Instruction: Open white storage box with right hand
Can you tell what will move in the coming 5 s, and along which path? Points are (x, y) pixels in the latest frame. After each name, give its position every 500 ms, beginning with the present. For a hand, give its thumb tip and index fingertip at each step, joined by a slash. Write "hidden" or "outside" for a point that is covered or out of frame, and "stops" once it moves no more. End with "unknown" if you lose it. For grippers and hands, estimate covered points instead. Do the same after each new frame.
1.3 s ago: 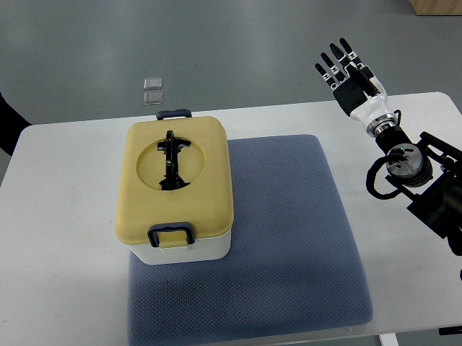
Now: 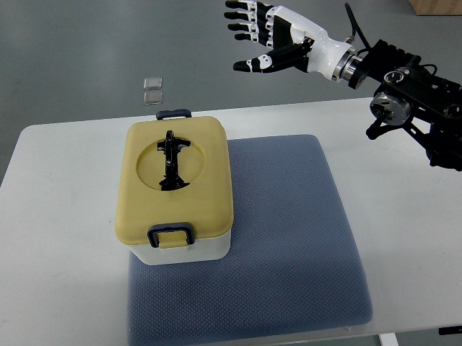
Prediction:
yellow box lid with black handle: (175, 178) (175, 178) (175, 178) (174, 162) (173, 146) (173, 130) (261, 106) (318, 126) (319, 169) (301, 201) (300, 210)
white and black robot hand: (235, 66)/(235, 37) (214, 121)/(165, 63) (196, 145)/(144, 93) (183, 126)/(144, 91) (171, 106)/(143, 88) (159, 87)/(142, 86) (243, 62)/(230, 60) (312, 86)/(299, 83) (316, 137)/(303, 133) (297, 178)/(279, 166) (309, 204)/(283, 174)

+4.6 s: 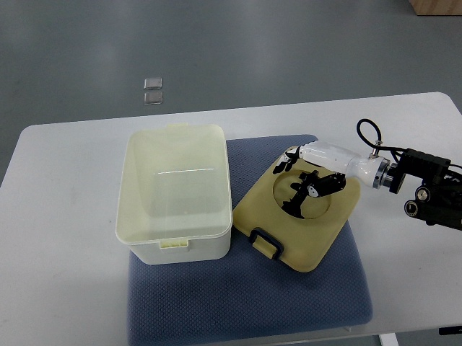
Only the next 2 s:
white and black robot hand: (293, 186)/(274, 172) (313, 208)/(285, 174) (336, 154)/(313, 123) (359, 100)/(341, 71) (373, 67)/(357, 40)

